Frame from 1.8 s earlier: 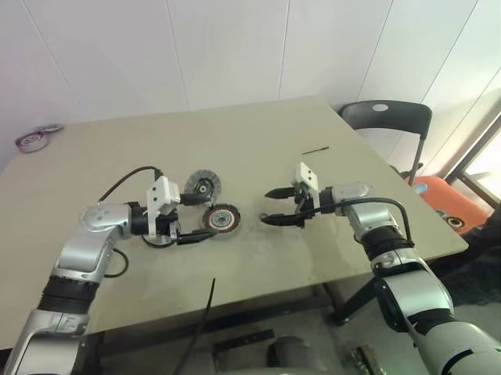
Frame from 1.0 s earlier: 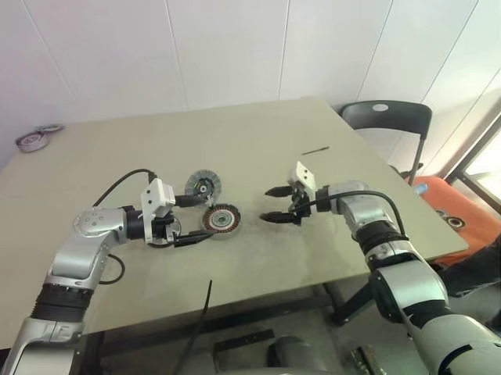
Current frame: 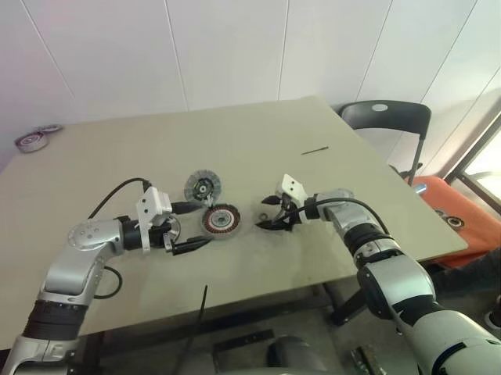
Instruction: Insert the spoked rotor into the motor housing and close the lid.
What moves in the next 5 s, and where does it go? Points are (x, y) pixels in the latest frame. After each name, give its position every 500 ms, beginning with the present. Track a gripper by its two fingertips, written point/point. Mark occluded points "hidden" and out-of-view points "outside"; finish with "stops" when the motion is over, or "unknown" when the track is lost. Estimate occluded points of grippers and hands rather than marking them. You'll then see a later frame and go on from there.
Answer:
small metal bearing: (264, 216) (264, 216) (264, 216) (264, 216) (264, 216) (264, 216) (264, 217) (263, 218) (262, 217) (257, 214) (252, 211)
left gripper: (203, 206)/(213, 239) (203, 206)/(213, 239) (203, 207)/(213, 239) (203, 207)/(213, 240) (204, 207)/(214, 240) (204, 208)/(214, 241) (203, 208)/(213, 241) (202, 208)/(213, 240) (201, 209)/(212, 241) (199, 213)/(209, 245) (197, 216)/(207, 248)
right gripper: (261, 202)/(254, 224) (259, 207)/(255, 226) (259, 211)/(256, 227) (260, 211)/(256, 226) (259, 209)/(254, 225) (258, 209)/(253, 224) (259, 210)/(255, 224) (260, 212)/(257, 224) (260, 213)/(257, 223) (254, 209)/(252, 219) (249, 206)/(248, 215)

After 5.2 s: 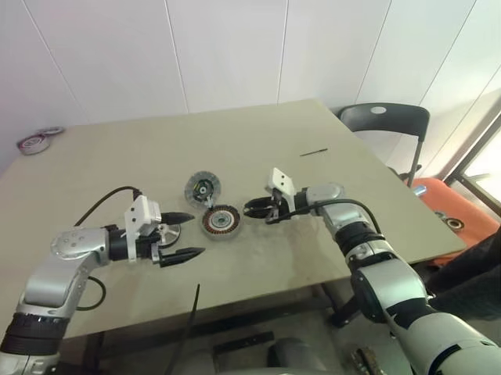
small metal bearing: (247, 210) (225, 216) (221, 216) (218, 219) (215, 217) (216, 217) (219, 217) stops
left gripper: (196, 217)/(206, 249) (191, 219)/(203, 251) (191, 222)/(203, 253) (188, 221)/(200, 253) (184, 221)/(195, 253) (178, 219)/(191, 251) stops
right gripper: (244, 205)/(243, 214) (225, 211)/(224, 219) (220, 212)/(218, 220) (217, 214)/(214, 223) (214, 213)/(212, 221) (215, 213)/(213, 221) (216, 213)/(215, 220) stops

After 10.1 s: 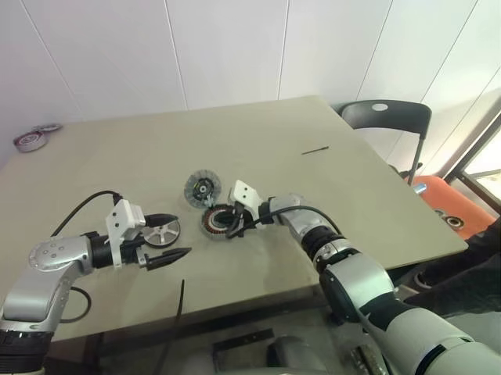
left gripper: (179, 217)/(192, 248) (179, 217)/(192, 249) (179, 218)/(192, 249) (179, 218)/(193, 249) (175, 224)/(190, 252) (168, 230)/(187, 257) (158, 230)/(179, 255) (150, 238)/(174, 260) (146, 247)/(171, 269) (136, 248)/(166, 255) (147, 249)/(149, 249)
right gripper: (215, 216)/(214, 220) (216, 210)/(217, 214) (211, 206)/(211, 209) (207, 198)/(207, 202) (228, 200)/(228, 203) (245, 193)/(244, 203) (241, 197)/(240, 212) (237, 203)/(238, 219) (229, 206)/(233, 225) (228, 205)/(232, 225) (233, 207)/(235, 226)

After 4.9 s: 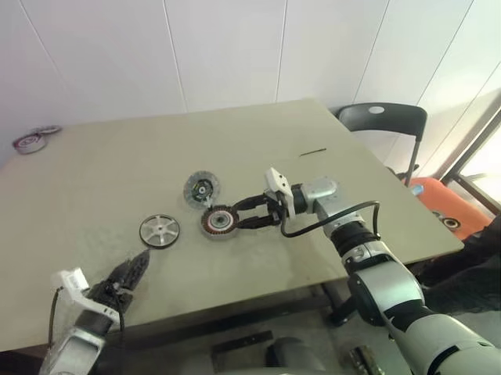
spoked rotor: (160, 231) (160, 229) (157, 230) (153, 233) (157, 230) (161, 226) (165, 222) (166, 221) (164, 227) stops
left gripper: (147, 251)/(150, 249) (146, 242)/(146, 248) (153, 227)/(151, 237) (146, 227)/(146, 236) (159, 226)/(156, 237) (168, 218)/(166, 229) (175, 211)/(172, 223) (179, 209)/(176, 221) (177, 221)/(173, 231) (172, 225)/(169, 235) (168, 229)/(165, 238)

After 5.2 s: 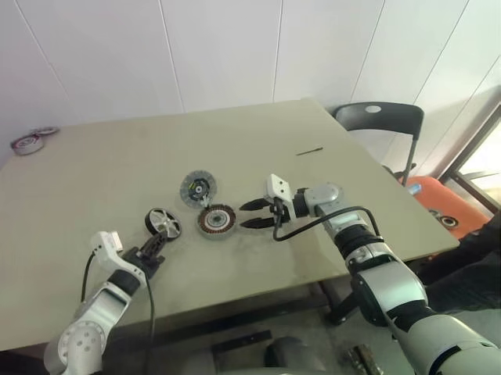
spoked rotor: (163, 224) (163, 225) (177, 201) (190, 196) (202, 197) (206, 201) (207, 208) (209, 215) stops
left gripper: (166, 230)/(163, 240) (167, 230)/(163, 240) (178, 211)/(175, 220) (189, 205)/(186, 214) (199, 203)/(197, 213) (203, 205)/(201, 216) (204, 211)/(202, 222) (205, 217)/(203, 228) (205, 218)/(204, 230) (205, 216)/(204, 229) (205, 213)/(204, 228)
right gripper: (239, 209)/(240, 224) (239, 209)/(240, 224) (241, 210)/(242, 225) (243, 210)/(243, 226) (245, 210)/(245, 226) (247, 211)/(247, 227) (249, 212)/(249, 228) stops

